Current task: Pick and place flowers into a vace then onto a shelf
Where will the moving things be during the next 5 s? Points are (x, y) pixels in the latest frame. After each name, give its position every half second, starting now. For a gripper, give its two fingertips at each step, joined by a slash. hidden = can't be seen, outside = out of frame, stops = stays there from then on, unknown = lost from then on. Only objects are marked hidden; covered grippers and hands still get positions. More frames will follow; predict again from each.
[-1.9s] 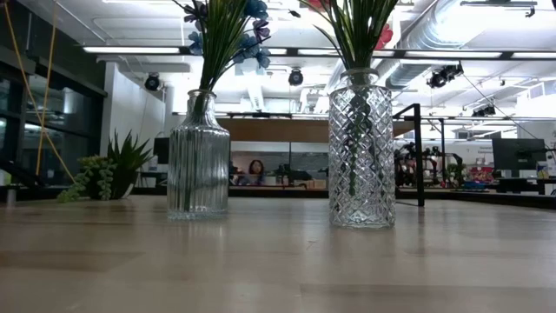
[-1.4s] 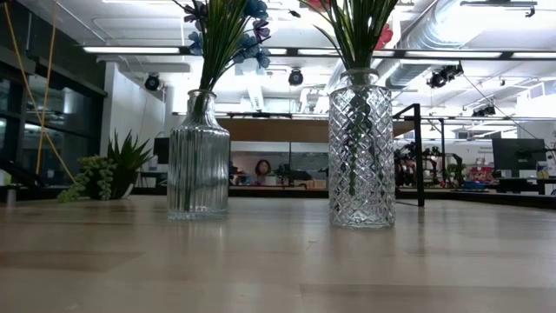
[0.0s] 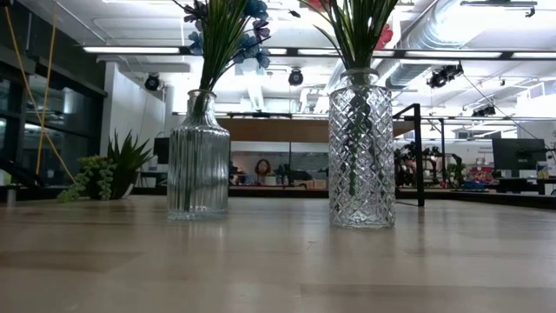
ribbed glass vase: (199, 160) (199, 160) (199, 160) (199, 160) (199, 160) (199, 160) (205, 160) (212, 160) stops
flower with long green stem: hidden hidden (143, 25) (172, 27) (181, 31) (187, 41) (189, 45) (191, 46) (193, 44) (194, 42) (202, 40)

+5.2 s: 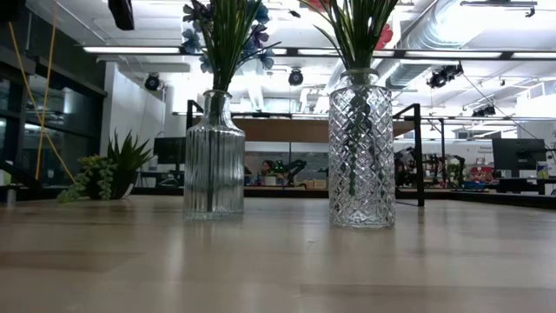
ribbed glass vase: (215, 160) (221, 160) (228, 160) (229, 160) (245, 160) (259, 160) (264, 160) (277, 161) (274, 160) stops
blue and purple flower bunch with grass leaves: (225, 59) (228, 58) (230, 58) (231, 57) (241, 57) (251, 57) (255, 57) (263, 57) stops
flower with long green stem: (206, 39) (209, 45) (214, 46) (218, 43) (230, 44) (240, 46) (244, 46) (249, 45) (251, 41) stops

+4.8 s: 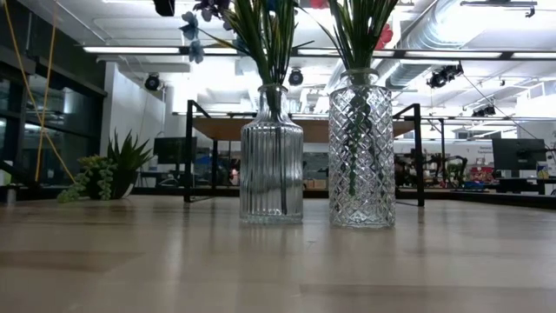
ribbed glass vase: (272, 160) (272, 160) (272, 160) (272, 160) (272, 160) (272, 160) (272, 160) (271, 160) (271, 160) (240, 156) (237, 156)
blue and purple flower bunch with grass leaves: (264, 57) (264, 57) (264, 57) (264, 57) (264, 57) (263, 56) (266, 56) (269, 57) (269, 57) (255, 52) (253, 52)
flower with long green stem: (250, 38) (247, 38) (247, 43) (254, 44) (260, 45) (258, 47) (255, 50) (257, 57) (257, 61) (235, 66) (233, 68)

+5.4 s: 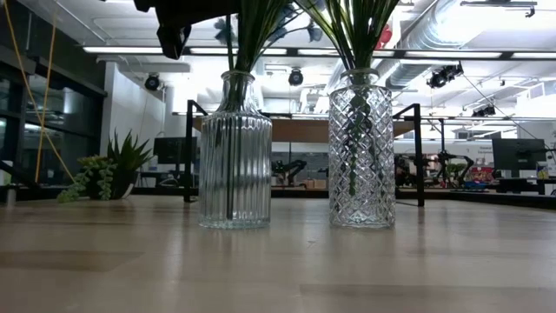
robot's left gripper: (248, 5)/outside (243, 19)/outside (229, 19)/outside (201, 42)/(198, 15) (164, 30)/outside (146, 48)/(140, 11) (140, 50)/(135, 13) (152, 89)/(144, 9) (164, 145)/(162, 100) (176, 149)/(178, 111) (180, 144)/(185, 109)

